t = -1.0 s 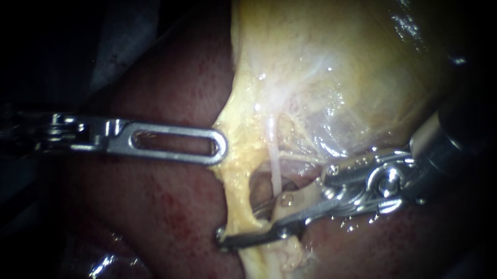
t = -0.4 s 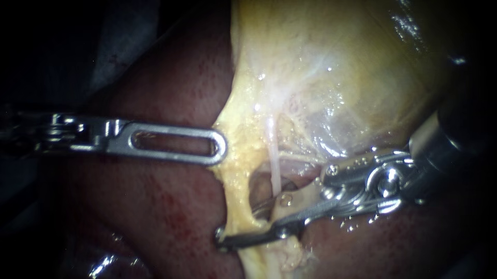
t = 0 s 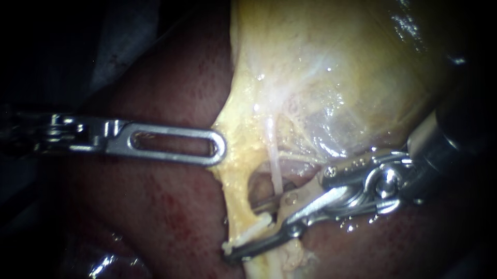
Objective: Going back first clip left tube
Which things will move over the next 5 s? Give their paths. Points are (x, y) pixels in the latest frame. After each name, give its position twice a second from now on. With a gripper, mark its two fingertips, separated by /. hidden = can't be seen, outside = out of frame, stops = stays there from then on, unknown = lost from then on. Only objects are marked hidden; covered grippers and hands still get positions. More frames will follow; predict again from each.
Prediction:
right gripper: (228, 257)/(230, 218) (235, 256)/(237, 208) (217, 258)/(225, 216) (217, 259)/(224, 217) (221, 257)/(223, 213) (225, 255)/(221, 209) (220, 255)/(222, 210) (239, 254)/(241, 206) (272, 233)/(270, 184) (307, 208)/(300, 158) (339, 188)/(329, 136)

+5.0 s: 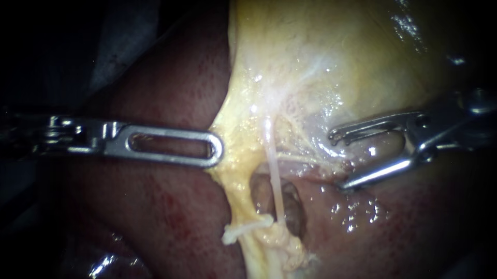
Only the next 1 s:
white surgical clip: (247, 229) (255, 238) (259, 243)
yellowish duct tube: (243, 211) (252, 219) (259, 223)
left gripper: (222, 150)/(218, 146) (241, 162)/(237, 157) (253, 169)/(249, 164)
right gripper: (339, 188)/(329, 136) (352, 190)/(342, 139) (353, 190)/(342, 139)

